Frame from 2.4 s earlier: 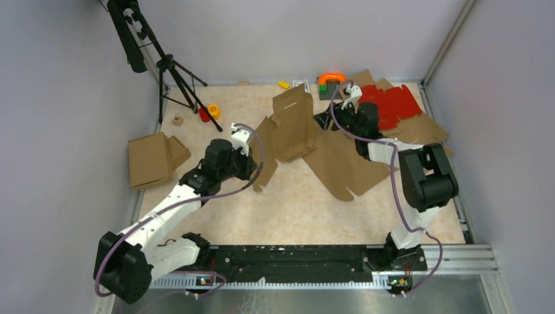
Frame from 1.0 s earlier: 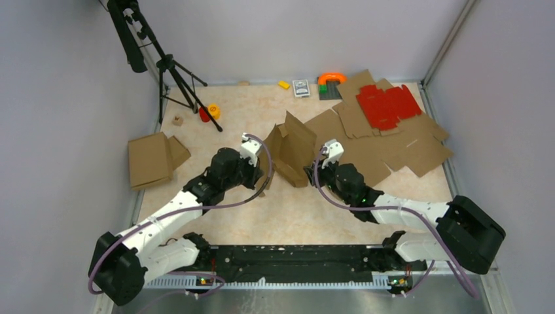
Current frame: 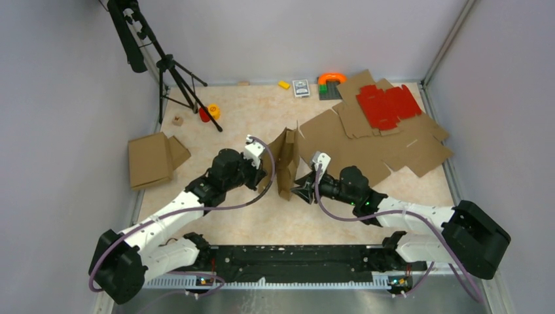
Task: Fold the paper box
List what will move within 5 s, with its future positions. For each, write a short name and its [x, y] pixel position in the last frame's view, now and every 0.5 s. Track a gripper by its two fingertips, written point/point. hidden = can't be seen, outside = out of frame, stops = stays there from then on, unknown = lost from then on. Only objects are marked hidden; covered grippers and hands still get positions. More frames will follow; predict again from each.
robot's right gripper: [290, 188]/[294, 182] [291, 185]/[295, 179] [287, 180]/[294, 172] [283, 184]/[291, 172] [291, 172]/[294, 168] [295, 171]/[298, 168] [286, 183]/[294, 172] [291, 173]/[296, 169] [292, 174]/[296, 170] [288, 177]/[296, 169] [284, 185]/[295, 173]

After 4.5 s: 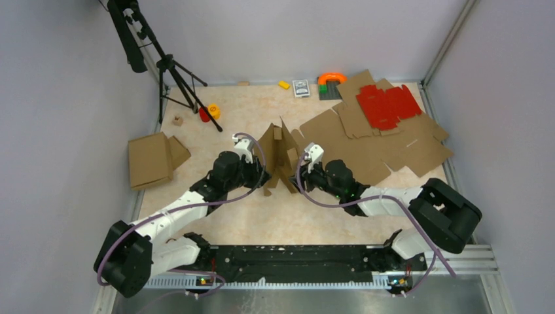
robot's left gripper: [268, 175]/[271, 175] [267, 173]/[270, 174] [267, 174]/[270, 174] [268, 174]/[271, 175] [269, 174]/[271, 174] [269, 173]/[271, 173] [271, 174]/[273, 174] [269, 177]/[271, 177] [269, 178]/[271, 178] [272, 179]/[273, 179] [280, 179]/[281, 180]
robot's right gripper: [288, 177]/[296, 169] [284, 184]/[295, 173] [286, 187]/[298, 175] [288, 187]/[298, 178] [284, 194]/[298, 180] [288, 189]/[302, 178] [292, 185]/[300, 179] [297, 178]/[310, 171] stops

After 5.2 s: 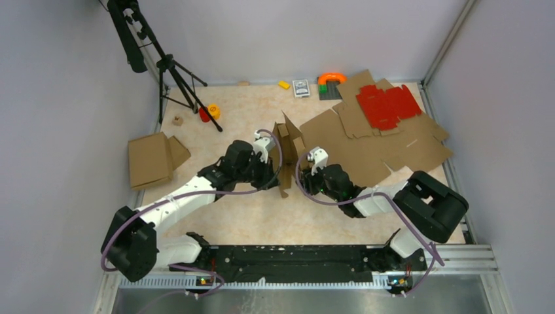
brown cardboard box blank: [288, 153] [289, 155] [292, 154] [294, 152] [295, 153] [296, 151] [295, 149] [287, 143] [280, 139] stops
robot's left gripper: [279, 183]/[280, 183] [280, 189]/[280, 189] [288, 190]/[288, 190] [288, 189]/[288, 189] [282, 189]/[282, 189] [282, 189]/[282, 189] [283, 190]/[283, 190] [281, 192]/[281, 192] [262, 181]/[270, 183] [285, 178]/[285, 178] [296, 168]/[296, 168]
robot's right gripper: [296, 180]/[304, 175] [295, 182]/[302, 176] [296, 180]/[302, 176] [298, 177]/[304, 174] [298, 179]/[307, 175] [301, 176]/[311, 173] [304, 172]/[313, 170] [302, 167]/[310, 165] stops

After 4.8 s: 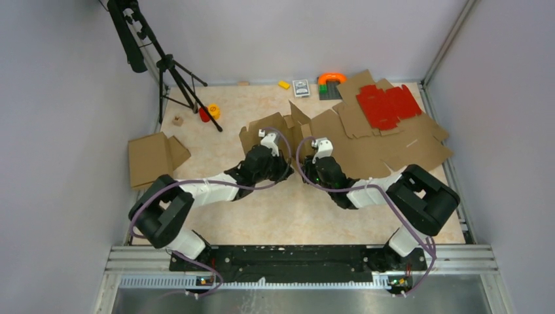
robot's left gripper: [293, 170]/[293, 170] [299, 161]/[299, 161] [300, 158]/[300, 158] [293, 158]/[293, 158] [296, 160]/[296, 160] [300, 159]/[300, 159] [299, 160]/[299, 160] [283, 176]/[293, 173] [294, 170]/[298, 163] [299, 167]/[300, 162] [300, 164]/[300, 163]

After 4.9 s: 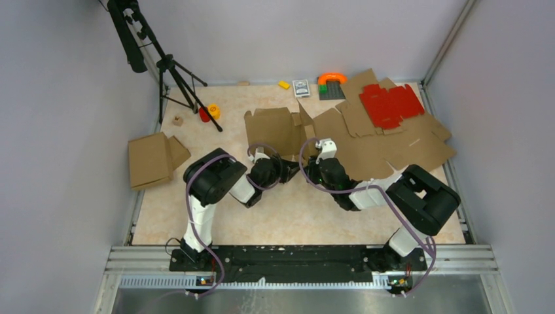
brown cardboard box blank: [280, 133] [282, 133] [285, 135] [290, 142] [282, 157] [277, 161] [273, 165] [273, 162] [274, 160] [274, 162] [276, 166]
robot's left gripper: [300, 164]/[300, 163] [300, 163]/[300, 163] [297, 164]/[297, 164] [275, 164]/[275, 164] [242, 178]/[242, 178] [235, 185]/[238, 186] [234, 185]/[240, 187] [237, 177]/[247, 177] [241, 177]/[243, 177] stops
robot's right gripper: [304, 168]/[310, 167] [301, 170]/[311, 167] [301, 173]/[321, 166] [314, 168]/[336, 159] [322, 168]/[345, 162] [318, 170]/[341, 164] [315, 171]/[337, 165] [312, 177]/[334, 170] [313, 177]/[334, 169] [309, 169]/[330, 161] [301, 136]/[317, 134]

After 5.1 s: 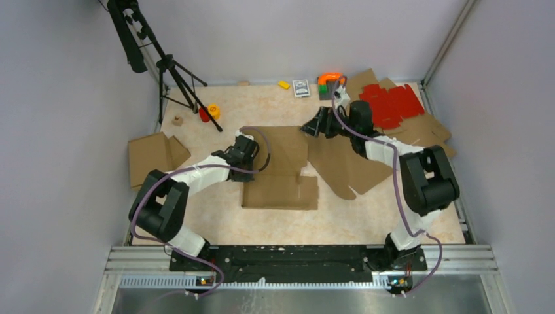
brown cardboard box blank: [277, 167] [277, 171] [275, 176] [273, 180] [272, 185] [271, 189] [271, 187] [275, 185] [274, 175] [272, 166] [277, 166]
robot's left gripper: [246, 178]/[246, 178] [244, 174]/[253, 174] [237, 182]/[247, 181] [239, 195]/[239, 195] [237, 192]/[237, 192] [239, 189]/[239, 189] [239, 189]/[239, 189] [243, 189]/[257, 189] [242, 185]/[256, 184] [226, 177]/[241, 175] [232, 168]/[247, 168]
robot's right gripper: [299, 129]/[312, 128] [282, 142]/[286, 139] [285, 142]/[287, 140] [284, 149]/[285, 147] [278, 162]/[279, 161] [277, 168]/[277, 166] [278, 165]/[279, 163] [282, 166]/[283, 165] [284, 172]/[285, 171] [288, 151]/[288, 150] [297, 149]/[297, 149]

